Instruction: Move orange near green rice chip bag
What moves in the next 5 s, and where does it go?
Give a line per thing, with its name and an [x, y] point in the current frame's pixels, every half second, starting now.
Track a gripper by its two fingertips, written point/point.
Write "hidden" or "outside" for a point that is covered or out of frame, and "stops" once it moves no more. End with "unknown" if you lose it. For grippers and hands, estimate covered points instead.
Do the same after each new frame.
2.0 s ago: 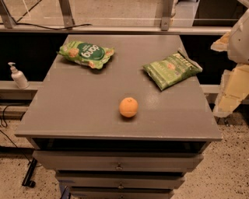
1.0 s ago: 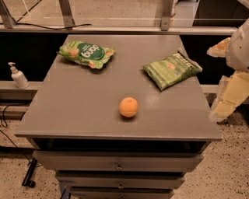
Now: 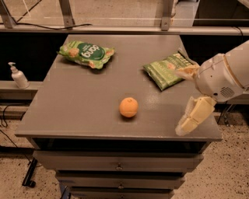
orange: [128, 107] [128, 107] [128, 107] [128, 107] [131, 106] [133, 100] [135, 87] [137, 84] [135, 72] [124, 58] [118, 54]
robot gripper with cream fingers: [175, 73]/[179, 133] [152, 78]/[155, 136] [136, 82]/[136, 138] [130, 85]/[126, 130] [130, 91]/[127, 121] [134, 92]/[132, 111] [136, 79]/[134, 98] [138, 76]/[135, 95] [136, 64]/[133, 82] [125, 50]/[122, 67] [119, 47]/[117, 63]

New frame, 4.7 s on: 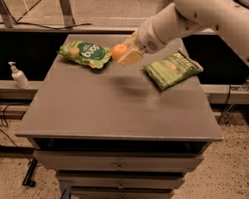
orange: [120, 53] [117, 55] [114, 57] [112, 58] [113, 59] [114, 59] [118, 63] [124, 65] [123, 63] [120, 63] [121, 62]
robot gripper with cream fingers: [122, 45]/[119, 63] [118, 48]/[116, 64] [115, 50]/[112, 65] [114, 51]/[111, 67] [115, 52]/[112, 67] [115, 52]/[113, 68] [115, 46]/[113, 72] [116, 40]/[114, 77] [119, 40]/[117, 77] [124, 40]/[120, 77] [128, 43]/[124, 79]

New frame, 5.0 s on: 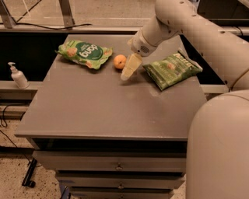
orange: [121, 62] [126, 64] [131, 61] [130, 64] [123, 60] [113, 53] [108, 55] [106, 59] [108, 58] [108, 57] [103, 55]
robot gripper with cream fingers: [128, 43]/[124, 79] [132, 46]/[127, 81] [130, 54]/[127, 82] [127, 57]/[124, 75] [120, 53]/[117, 69] [110, 47]/[108, 62] [105, 48]/[103, 63] [104, 52]/[101, 67] [106, 51]/[103, 67] [106, 49]/[103, 65] [101, 47]/[99, 64]

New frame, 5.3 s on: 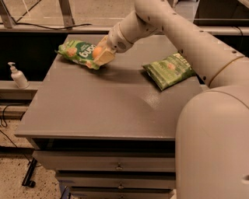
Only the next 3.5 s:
orange: [100, 54] [98, 57] [95, 58] [92, 58] stops
robot gripper with cream fingers: [98, 46]/[95, 63] [96, 48]/[93, 65] [94, 49]/[91, 66] [92, 47]/[88, 69] [93, 40]/[90, 76] [103, 39]/[99, 76] [125, 37]/[118, 76] [150, 45]/[138, 86]

